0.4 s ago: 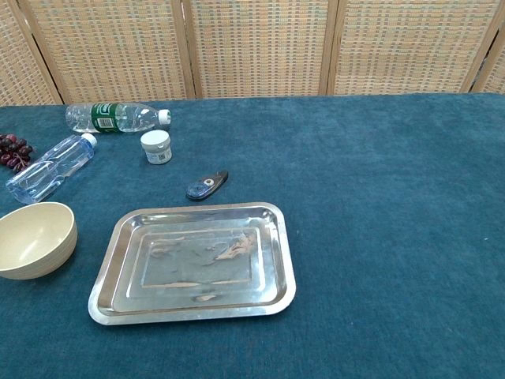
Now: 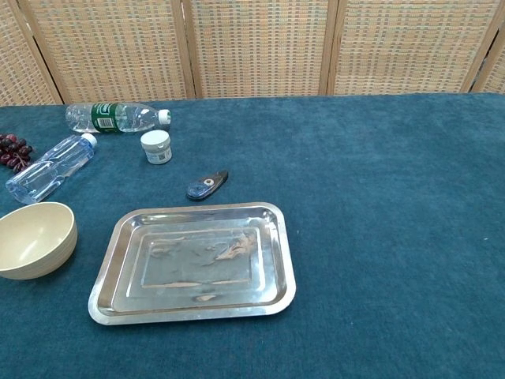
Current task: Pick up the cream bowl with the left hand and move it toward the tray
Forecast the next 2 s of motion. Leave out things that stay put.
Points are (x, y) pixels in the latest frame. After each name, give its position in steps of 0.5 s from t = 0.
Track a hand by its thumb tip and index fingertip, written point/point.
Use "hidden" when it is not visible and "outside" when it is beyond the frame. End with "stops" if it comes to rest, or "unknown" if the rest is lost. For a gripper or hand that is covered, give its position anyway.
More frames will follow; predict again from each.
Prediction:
cream bowl: (32, 240) (32, 240) (32, 240) (33, 221) (103, 214)
left robot hand: outside outside (0, 269)/(6, 255) (0, 253)/(0, 244) (67, 242)/(69, 234)

